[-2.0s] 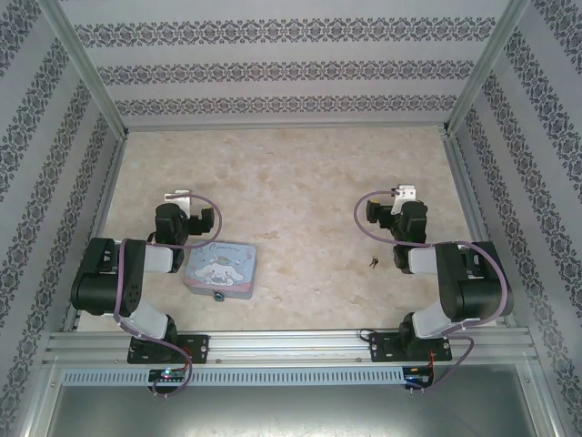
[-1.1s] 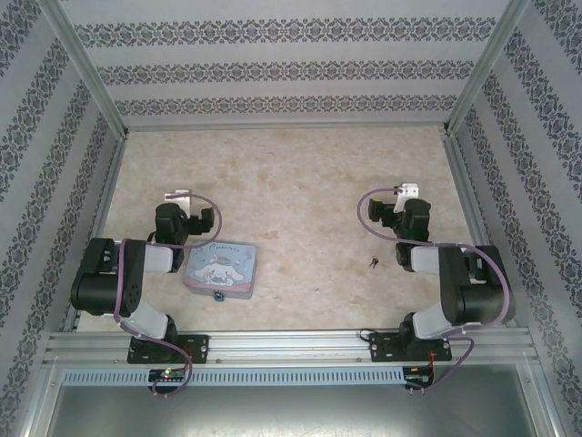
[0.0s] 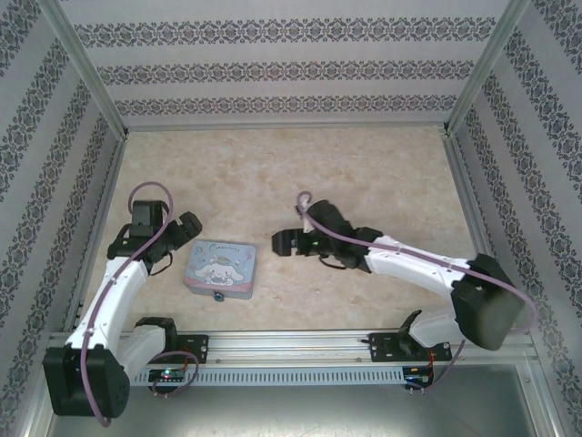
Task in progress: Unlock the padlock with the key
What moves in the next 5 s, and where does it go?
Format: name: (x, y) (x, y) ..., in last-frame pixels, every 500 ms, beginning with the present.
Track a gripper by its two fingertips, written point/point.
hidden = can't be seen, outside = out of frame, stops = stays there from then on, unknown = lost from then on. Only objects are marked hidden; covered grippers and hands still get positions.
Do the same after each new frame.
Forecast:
blue and pink cartoon tin box: (220, 269) (220, 269) (234, 262) (264, 235) (279, 225) stops
small blue padlock: (218, 297) (219, 297) (236, 289) (266, 260) (280, 251) stops
small keys on a ring: hidden hidden (374, 262) (374, 262) (374, 262) (374, 262) (374, 262) hidden (336, 271) stops
robot's left gripper: (168, 244)/(194, 225) (185, 267)/(209, 249) (203, 266)/(228, 250) (236, 236)/(261, 223) (253, 227)/(279, 216) (240, 199)/(269, 191) (242, 233)/(269, 223) (248, 230)/(275, 220) stops
robot's right gripper: (275, 242)/(299, 240) (250, 266)/(267, 264) (256, 250)/(266, 251) (286, 218)/(296, 222) (295, 206)/(312, 216) (330, 197)/(355, 211) (355, 245)/(381, 258) (312, 255)/(335, 258) (321, 255)/(346, 260) (317, 265)/(340, 261) (323, 266)/(340, 263)

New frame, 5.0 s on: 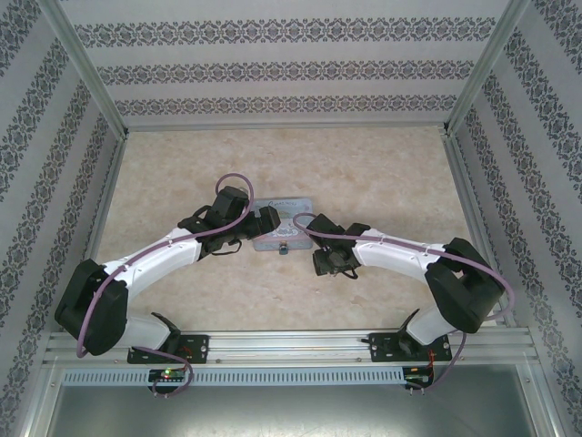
robot's right gripper: (323, 266)/(340, 263) (325, 271)/(343, 267) (325, 271)/(337, 269) (326, 270)/(331, 269) (318, 270)/(331, 268) (319, 274)/(334, 271) (324, 276)/(339, 272) (326, 274)/(341, 269) (326, 274)/(339, 269) (327, 275)/(332, 273) (328, 273)/(329, 272)

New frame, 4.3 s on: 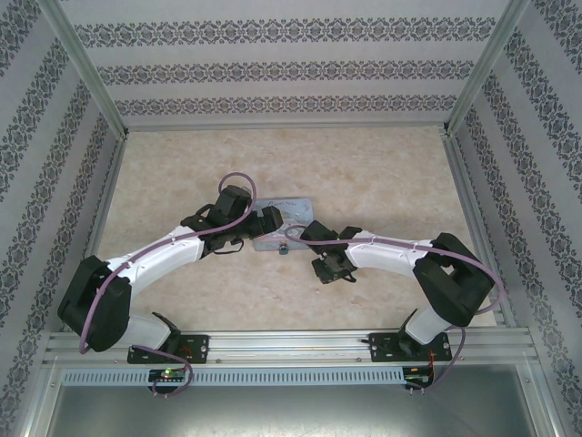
robot's right gripper: (327, 275)/(335, 271) (328, 274)/(329, 273) (327, 266)/(327, 266) (317, 271)/(338, 266) (319, 286)/(337, 279) (321, 285)/(337, 278) (323, 279)/(338, 271) (317, 284)/(333, 276) (318, 281)/(333, 273) stops

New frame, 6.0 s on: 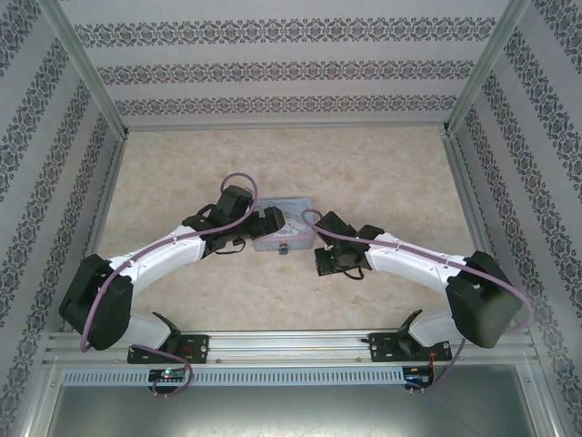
robot's right gripper: (324, 265)/(325, 265) (322, 273)/(323, 273) (314, 271)/(331, 270) (315, 275)/(335, 279) (314, 276)/(331, 282) (312, 277)/(327, 281) (316, 277)/(330, 281) (319, 277)/(326, 279) (322, 275)/(323, 275) stops

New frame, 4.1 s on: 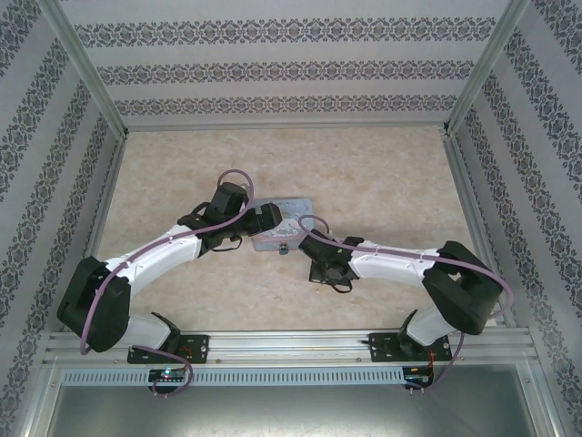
small keys on a ring: hidden hidden hidden (311, 274) (311, 274) (311, 274) hidden hidden (323, 242) (314, 237) (306, 233)
robot's left gripper: (251, 227)/(278, 217) (250, 230)/(276, 220) (251, 233)/(277, 222) (252, 237)/(277, 225) (251, 236)/(276, 223) (246, 229)/(271, 215) (246, 228)/(271, 215) (246, 227)/(271, 213) (250, 229)/(274, 215) (280, 227)/(295, 216) (294, 223)/(301, 218)
robot's right gripper: (324, 275)/(325, 275) (323, 271)/(324, 271) (319, 271)/(319, 271) (307, 270)/(312, 272) (307, 265)/(321, 270) (302, 267)/(317, 269) (308, 270)/(315, 271) (313, 271)/(314, 271) (324, 252)/(325, 252) (317, 240)/(318, 240) (308, 233)/(308, 233)

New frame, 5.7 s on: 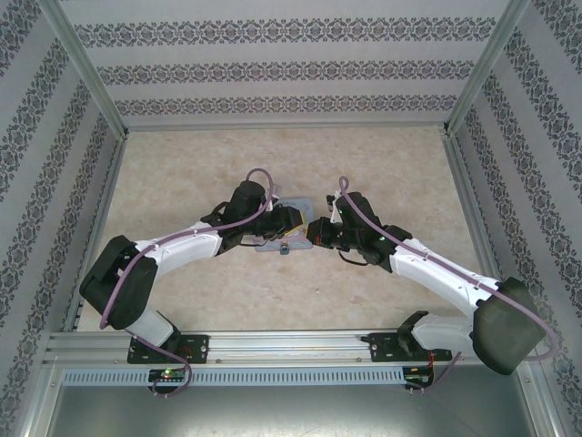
small keys on a ring: (304, 230) (304, 230) (305, 227) (306, 212) (306, 187) (305, 186) (303, 185) (303, 185) (303, 185) (302, 189) (304, 192)
robot's left gripper: (300, 225)/(305, 222) (303, 222)/(304, 221) (304, 220)/(304, 220) (305, 199)/(305, 199) (302, 177)/(302, 177) stops
robot's right gripper: (307, 232)/(307, 232) (307, 232)/(307, 232) (311, 219)/(328, 227) (319, 196)/(333, 205) (312, 185)/(318, 191) (307, 182)/(310, 187) (303, 186)/(305, 189) (303, 185)/(305, 188) (304, 185)/(305, 186) (305, 187)/(306, 188) (305, 188)/(307, 191)

